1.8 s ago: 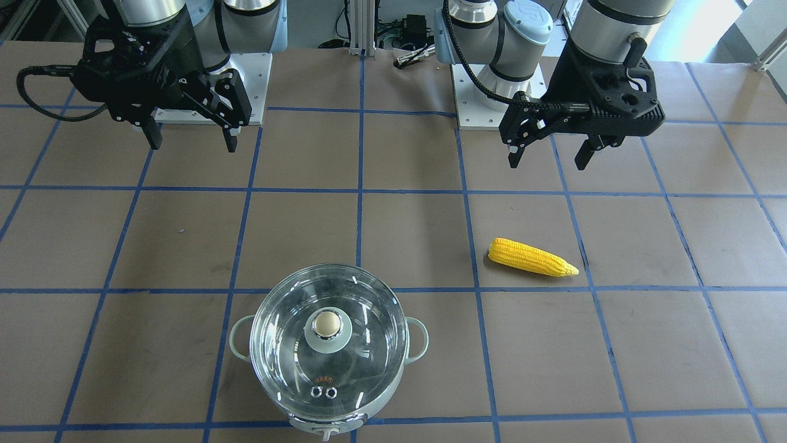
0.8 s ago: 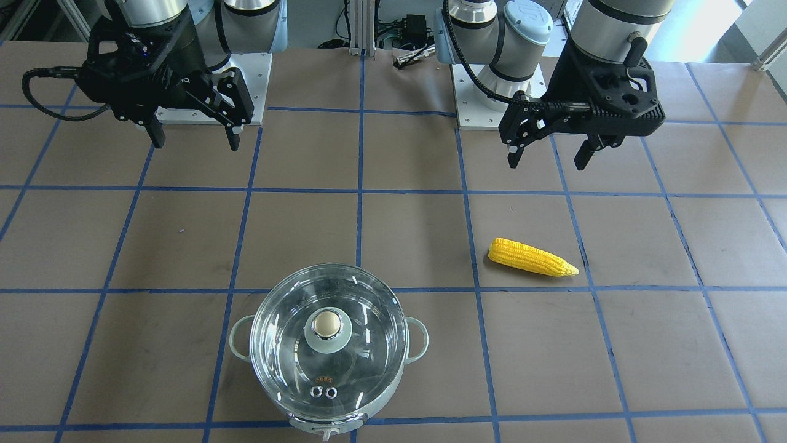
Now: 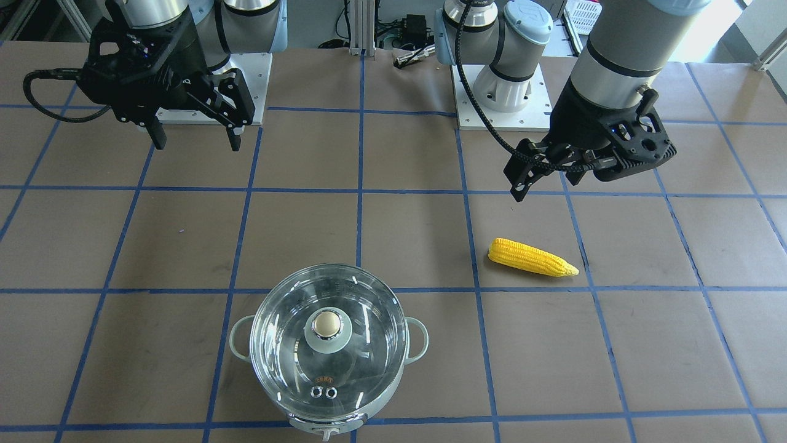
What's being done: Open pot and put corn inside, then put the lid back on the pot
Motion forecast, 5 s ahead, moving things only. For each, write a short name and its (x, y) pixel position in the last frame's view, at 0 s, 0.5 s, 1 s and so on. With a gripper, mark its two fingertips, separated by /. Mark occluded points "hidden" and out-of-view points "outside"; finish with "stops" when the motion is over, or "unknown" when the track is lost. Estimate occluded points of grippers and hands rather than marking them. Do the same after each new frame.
glass pot lid: (328, 340) (328, 340) (328, 340) (328, 340) (328, 340) (328, 340) (328, 340) (328, 340) (328, 340) (313, 320) (264, 259)
yellow corn cob: (532, 257) (532, 257) (532, 257) (532, 257) (532, 257) (532, 257) (532, 257) (532, 257) (532, 257) (537, 258) (551, 259)
robot's left gripper: (568, 182)/(518, 198) (574, 185)/(546, 219) (575, 212)/(567, 254) (557, 231)/(558, 273) (535, 236)/(535, 276) (526, 236)/(526, 275) (523, 239)/(523, 278) (523, 239)/(522, 278) (523, 239)/(522, 278) (525, 245)/(524, 272) (531, 252)/(531, 265)
robot's right gripper: (235, 150)/(166, 147) (236, 150)/(167, 147) (241, 157)/(173, 155) (248, 199)/(181, 196) (325, 295)/(262, 292) (346, 333)/(287, 331) (346, 338)/(293, 338) (351, 339)/(302, 339) (345, 340)/(310, 340) (340, 337)/(307, 338) (304, 270)/(267, 271)

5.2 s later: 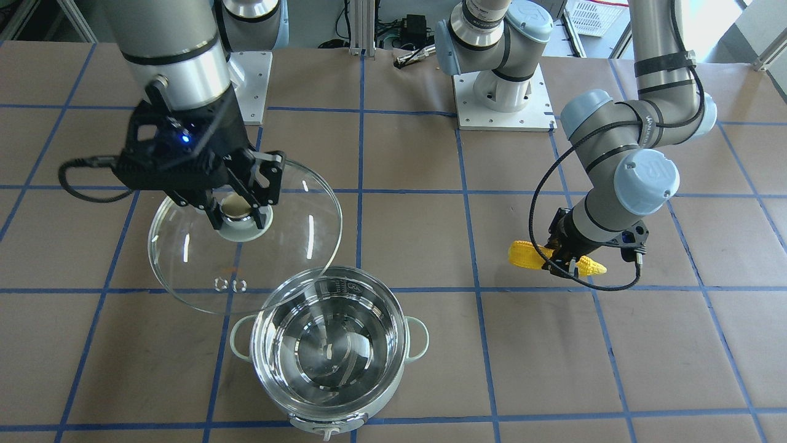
glass pot lid: (246, 235) (215, 177) (201, 152) (199, 153) (196, 153) stops
yellow corn cob: (556, 260) (560, 265) (522, 289) (451, 321) (386, 337) (348, 344) (347, 336) (346, 328) (343, 327) (339, 328) (335, 335)
robot's left gripper: (545, 253)/(546, 268) (574, 257)/(576, 274) (516, 271)/(521, 289) (435, 322)/(441, 343) (360, 345)/(367, 366) (329, 338)/(334, 358) (328, 329)/(333, 348) (336, 319)/(340, 337) (336, 324)/(338, 342) (330, 324)/(332, 341) (328, 309)/(332, 346)
robot's right gripper: (262, 228)/(224, 228) (217, 148)/(181, 147) (214, 144)/(178, 144) (213, 144)/(178, 144) (211, 145)/(175, 145) stops

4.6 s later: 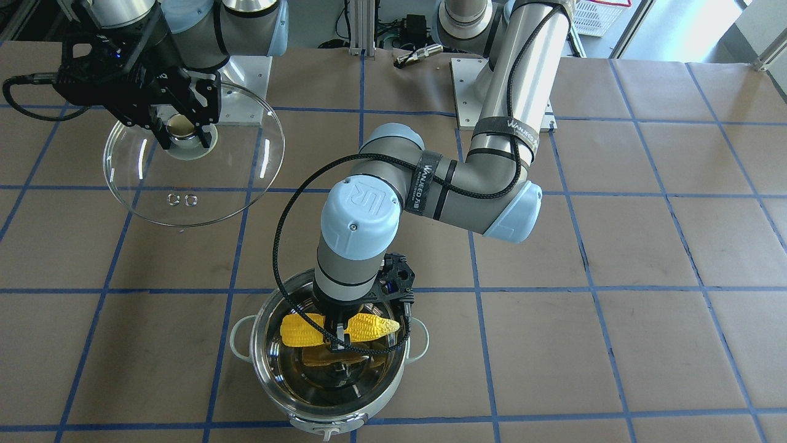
glass pot lid: (193, 155) (193, 156) (204, 171) (240, 219) (275, 266) (301, 300) (311, 316) (321, 331) (326, 340) stops
robot's left gripper: (329, 323)/(331, 341) (328, 305)/(332, 345) (346, 260)/(344, 305) (446, 234)/(440, 288) (527, 225)/(500, 268) (557, 234)/(502, 250) (590, 228)/(524, 232) (598, 216)/(532, 218) (578, 177)/(517, 179) (600, 163)/(537, 169) (602, 150)/(537, 155)
robot's right gripper: (207, 146)/(171, 146) (207, 146)/(171, 146) (207, 147)/(171, 148) (207, 157)/(170, 158) (241, 244)/(203, 243) (334, 305)/(300, 304) (342, 327)/(309, 328) (339, 334)/(307, 335) (340, 341)/(308, 342) stops

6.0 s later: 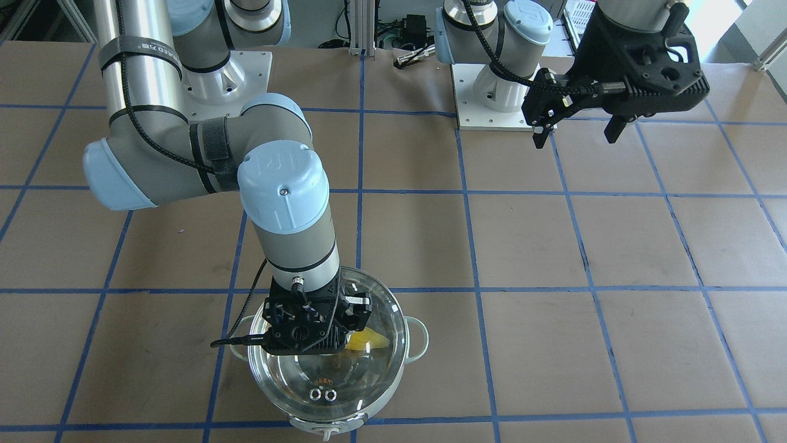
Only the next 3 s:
robot's right gripper: (341, 341)/(309, 342) (340, 339)/(309, 340) (345, 337)/(314, 337) (346, 336)/(315, 336) (348, 334)/(311, 334) (350, 328)/(303, 329) (288, 256)/(222, 252)

